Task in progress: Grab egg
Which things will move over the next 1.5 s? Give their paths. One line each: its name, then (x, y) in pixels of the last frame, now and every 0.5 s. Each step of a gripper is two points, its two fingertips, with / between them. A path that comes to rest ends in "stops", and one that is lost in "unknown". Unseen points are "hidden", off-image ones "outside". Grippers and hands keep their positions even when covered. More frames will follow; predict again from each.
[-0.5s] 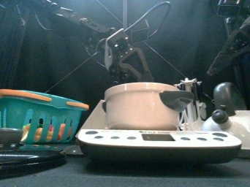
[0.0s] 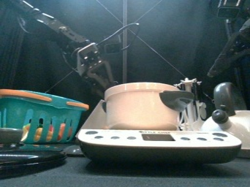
left gripper: (116, 95)/(108, 101) (99, 112)/(104, 112) (95, 131)/(107, 126) (96, 139)/(110, 134)

